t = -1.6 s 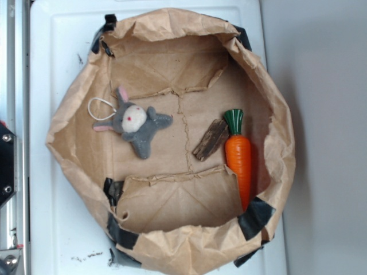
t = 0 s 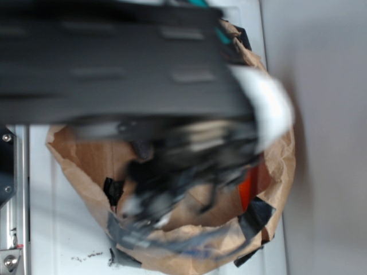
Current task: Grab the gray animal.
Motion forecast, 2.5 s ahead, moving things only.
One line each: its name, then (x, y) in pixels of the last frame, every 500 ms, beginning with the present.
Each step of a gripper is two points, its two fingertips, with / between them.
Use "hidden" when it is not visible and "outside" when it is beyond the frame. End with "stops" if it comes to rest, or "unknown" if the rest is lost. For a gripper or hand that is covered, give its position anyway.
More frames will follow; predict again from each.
gray plush bunny: (136, 123) (136, 123) (136, 123) (137, 125) (141, 125) (149, 121)
black robot gripper: (171, 141)/(217, 156) (170, 117)/(217, 136) (149, 118)/(195, 136) (136, 119)/(175, 134) (137, 119)/(164, 129) (149, 115)/(169, 120)

